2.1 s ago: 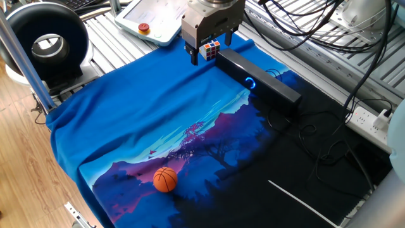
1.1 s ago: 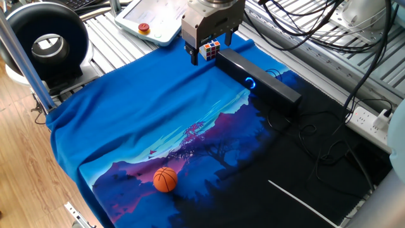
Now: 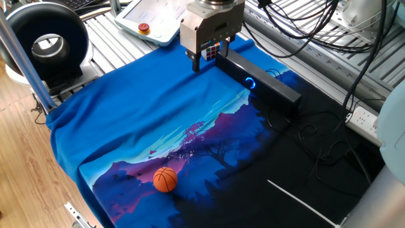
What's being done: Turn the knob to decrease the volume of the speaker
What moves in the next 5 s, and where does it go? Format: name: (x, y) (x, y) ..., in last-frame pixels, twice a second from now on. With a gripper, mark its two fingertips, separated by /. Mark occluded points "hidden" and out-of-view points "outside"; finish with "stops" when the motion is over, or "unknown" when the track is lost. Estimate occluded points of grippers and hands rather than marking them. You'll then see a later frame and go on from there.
gripper: (212, 64)/(214, 63) (212, 65)/(214, 64) (212, 64)/(214, 63) (214, 62)/(216, 61) (215, 60)/(217, 59) (215, 60)/(217, 58) (212, 58)/(214, 57) (212, 59)/(214, 58) (212, 60)/(214, 58) (217, 62)/(219, 61) (216, 72)/(217, 71)

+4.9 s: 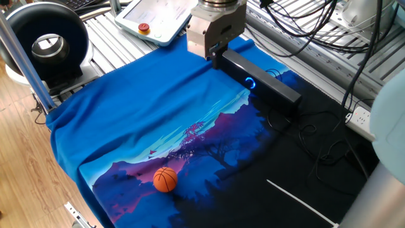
gripper: (217, 69)/(219, 68) (219, 74)/(221, 73) (231, 75)/(232, 74) (234, 63)/(235, 62) (236, 42)/(236, 41) (237, 39)/(237, 38) (234, 36)/(235, 35) (238, 40)/(237, 39) (240, 38)/(239, 37) (235, 33)/(234, 32) (230, 33)/(229, 32)

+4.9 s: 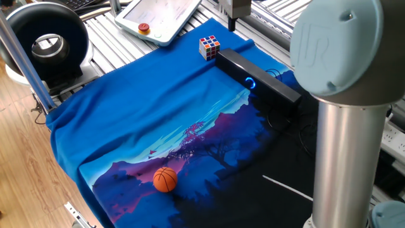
gripper: (231, 33)/(230, 32) (231, 34)/(230, 33) (243, 45)/(242, 44) (246, 60)/(244, 59) (241, 65)/(240, 64) (247, 70)/(246, 69) (246, 70)/(245, 69) (243, 67)/(242, 66) (236, 69)/(235, 68) (228, 70)/(227, 69) (232, 71)/(231, 69)

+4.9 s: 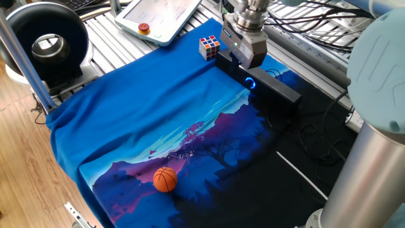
gripper: (232, 71)/(231, 69) (241, 70)/(239, 69) (245, 73)/(243, 72) (246, 78)/(245, 77) stops

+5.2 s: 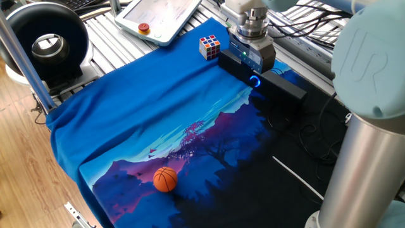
gripper: (247, 78)/(245, 77) (245, 77)/(243, 76) (246, 72)/(245, 71) (254, 74)/(250, 71) (255, 76)/(254, 75) (256, 81)/(248, 74) (254, 81)/(247, 75) (253, 80)/(249, 77) (252, 82)/(249, 78) (254, 83)/(250, 79) (258, 84)/(249, 78)

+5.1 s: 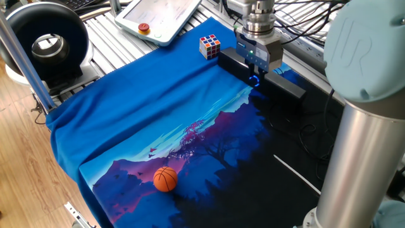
gripper: (258, 84)/(249, 78) (259, 85)/(249, 79) (259, 85)/(250, 79) (259, 86)/(249, 80) (257, 86)/(248, 80) (254, 88)/(247, 83) (251, 86)/(247, 83) (251, 83)/(246, 80) (248, 82)/(244, 79) (256, 83)/(245, 74) (255, 84)/(247, 73)

